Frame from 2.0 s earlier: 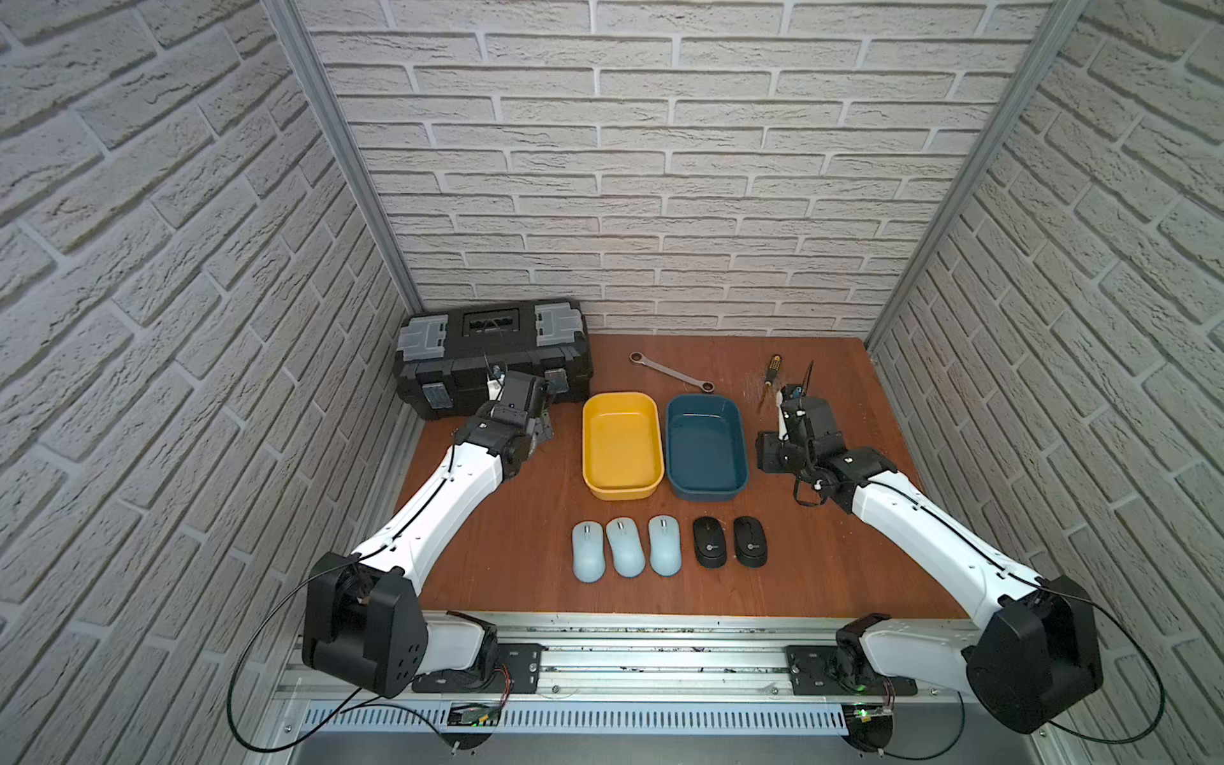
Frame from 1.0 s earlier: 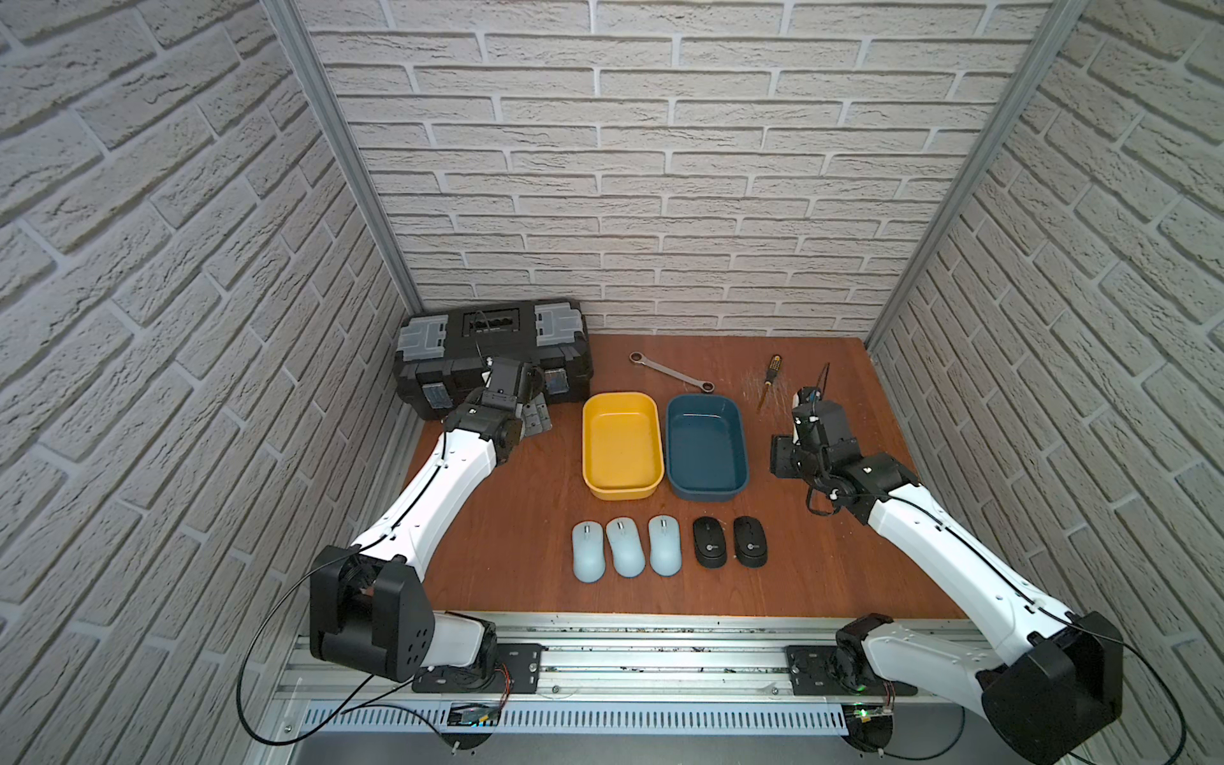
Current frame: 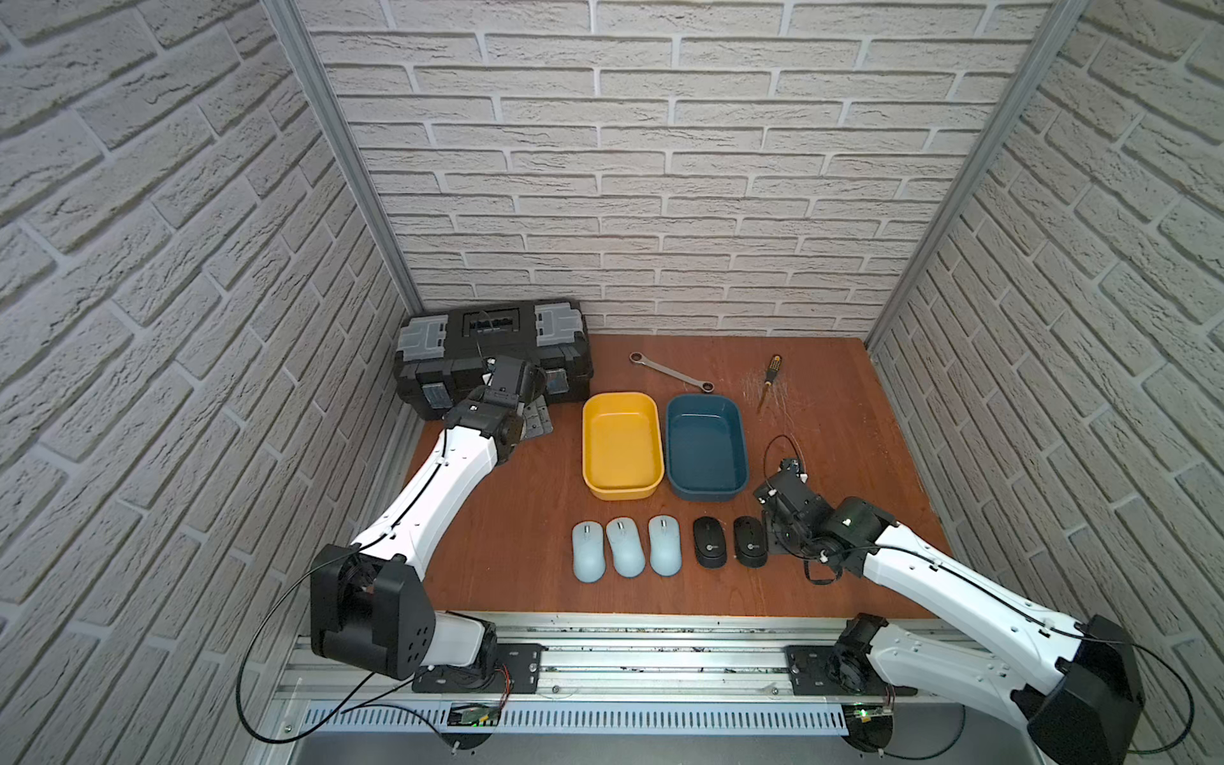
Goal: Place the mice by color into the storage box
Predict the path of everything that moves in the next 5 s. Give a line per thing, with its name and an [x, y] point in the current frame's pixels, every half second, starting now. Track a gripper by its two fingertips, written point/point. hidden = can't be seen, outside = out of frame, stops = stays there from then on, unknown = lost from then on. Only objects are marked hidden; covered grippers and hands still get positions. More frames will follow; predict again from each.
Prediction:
black mouse: [750, 541] [750, 541] [750, 541] [750, 541] [750, 541] [750, 538] [746, 508] [723, 441] [712, 435] [701, 429] [694, 425]
robot's right gripper: [769, 525]/[800, 525] [759, 546]/[790, 544] [744, 537]/[779, 537] [733, 533]/[764, 534] [734, 538]/[765, 539] [735, 539]/[763, 539] [735, 506]/[765, 506] [702, 423]/[729, 423] [685, 422]/[709, 421] stops

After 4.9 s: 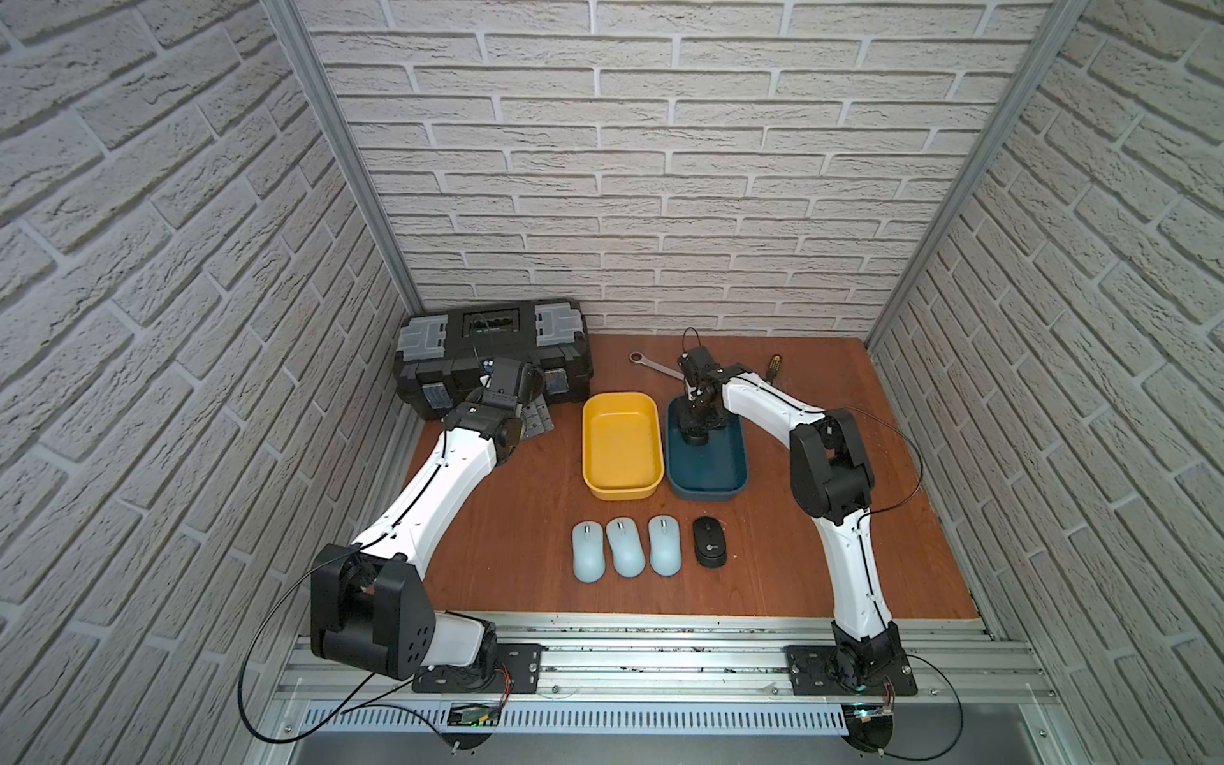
black mouse: [710, 541] [710, 541] [710, 541] [710, 541] [710, 541] [710, 541] [710, 541] [713, 535] [707, 453] [706, 414] [706, 435]
robot's right gripper: [684, 424]/[707, 423] [684, 401]/[711, 399] [697, 413]/[728, 408] [712, 525]/[745, 518] [694, 533]/[727, 528] [694, 541]/[730, 537] [693, 540]/[725, 537] [701, 539]/[727, 535] [690, 441]/[719, 435] [695, 397]/[723, 394] [692, 429]/[717, 427]

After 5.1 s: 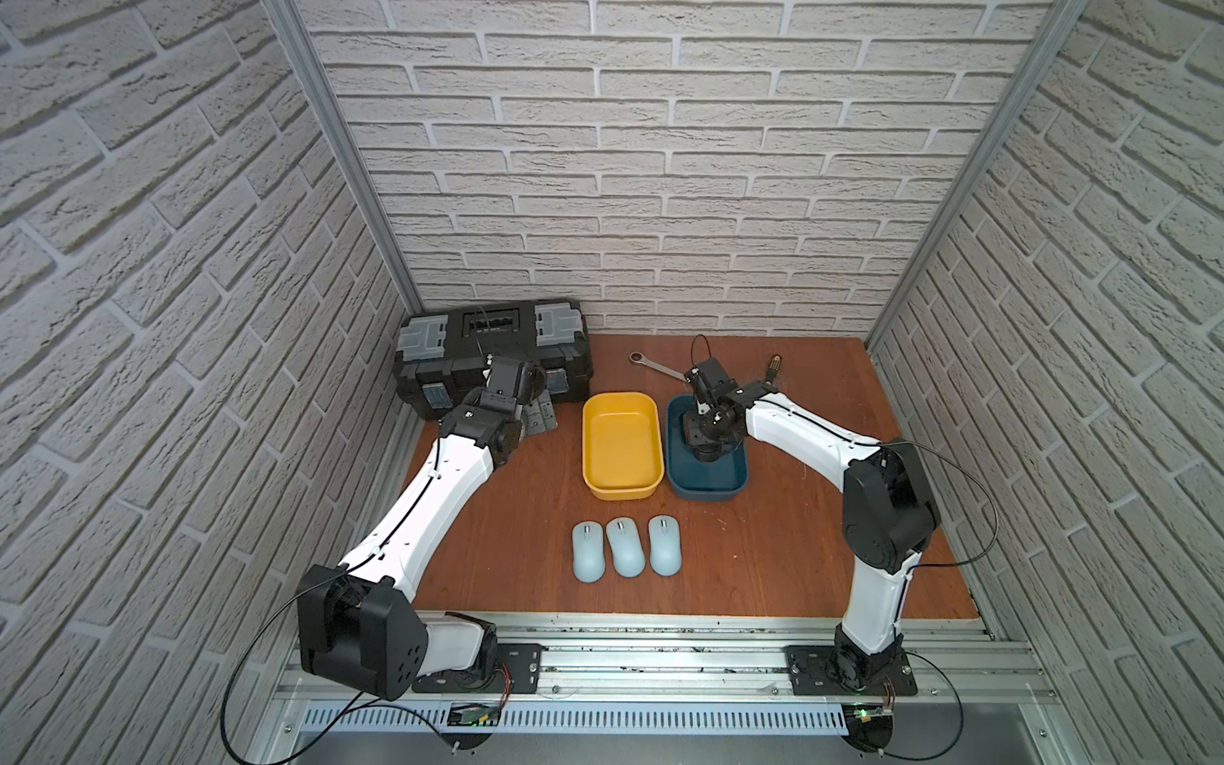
robot's right gripper: [691, 434]/[716, 432] [692, 450]/[716, 448] [693, 459]/[717, 458] [693, 456]/[723, 453] [698, 407]/[732, 406] [706, 419]/[744, 416] [675, 513]/[710, 506] [656, 542]/[691, 536] stops

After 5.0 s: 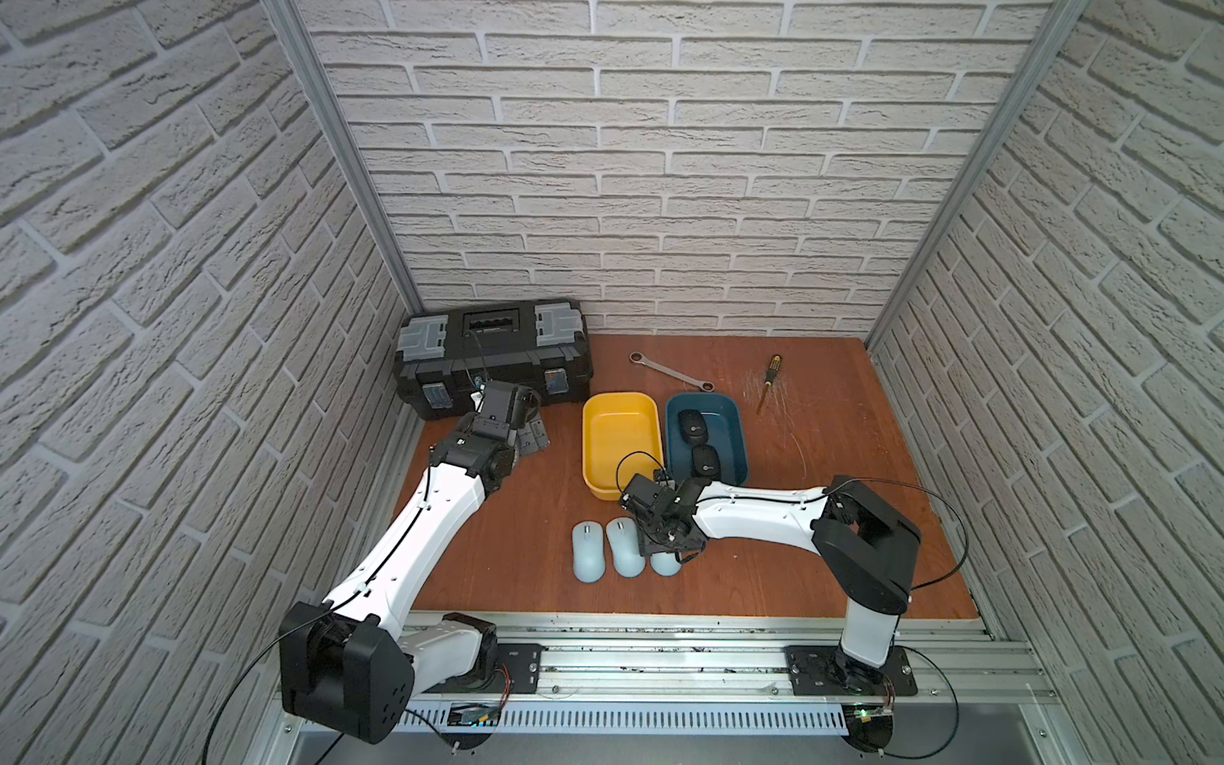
light blue mouse: [664, 545] [665, 547] [650, 472] [616, 432] stops
robot's right gripper: [648, 541]/[682, 537] [652, 542]/[679, 539] [635, 461]/[662, 456] [602, 424]/[625, 420] [608, 414]/[630, 411] [610, 418]/[632, 415] [610, 415]/[633, 413] [608, 412]/[633, 409] [610, 395]/[641, 386] [628, 494]/[658, 479] [617, 547]/[648, 533]

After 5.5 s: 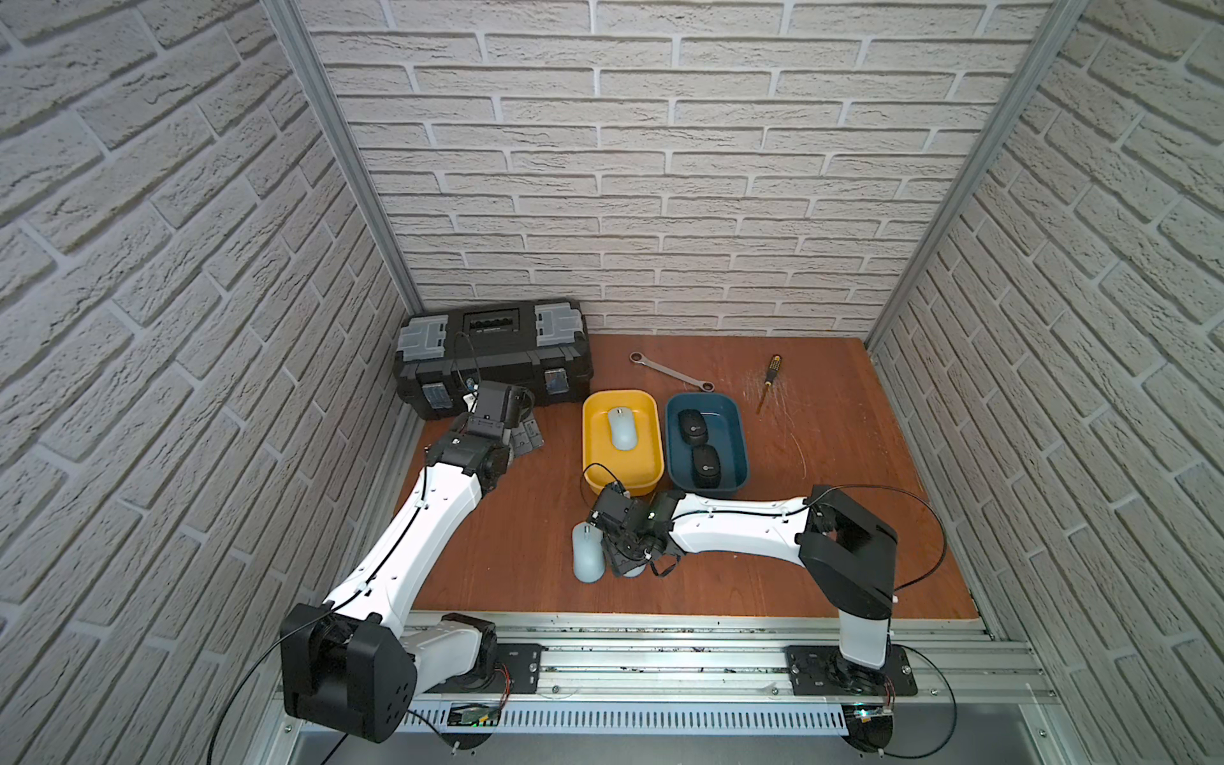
light blue mouse: [625, 547] [625, 547] [622, 516] [615, 464] [623, 436] [625, 440] [628, 446] [629, 449] [632, 460] stops
robot's right gripper: [614, 558]/[644, 544] [610, 556]/[640, 543] [614, 554]/[638, 543] [602, 484]/[629, 473] [611, 427]/[636, 419] [612, 440]/[635, 433] [616, 448]/[639, 442] [618, 447]/[641, 440] [612, 434]/[639, 427] [600, 410]/[631, 401] [599, 487]/[632, 475]

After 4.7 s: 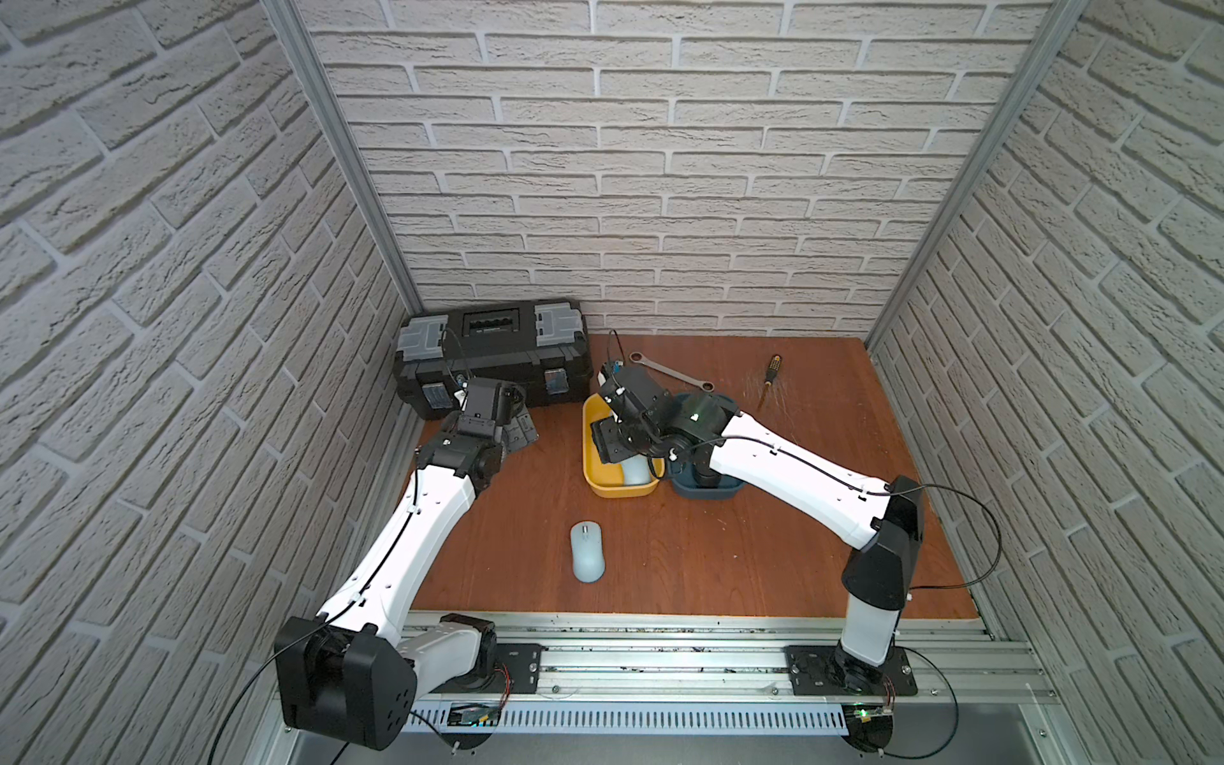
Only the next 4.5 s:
light blue mouse: [587, 551] [587, 551] [587, 551] [587, 551] [589, 552] [584, 523] [594, 470] [615, 426] [612, 433] [608, 446]
robot's left gripper: [473, 444]/[518, 418] [463, 444]/[509, 417] [452, 448]/[499, 420] [448, 452]/[496, 423] [449, 453]/[496, 424] [449, 453]/[496, 424] [454, 451]/[500, 423] [463, 446]/[508, 420] [469, 446]/[514, 421] [478, 438]/[523, 415]
robot's right gripper: [597, 436]/[630, 425] [584, 514]/[617, 502] [570, 551]/[603, 539] [572, 558]/[604, 546] [575, 560]/[606, 548] [579, 553]/[604, 541] [580, 462]/[608, 447] [610, 424]/[633, 414] [600, 434]/[623, 425] [597, 448]/[618, 439]

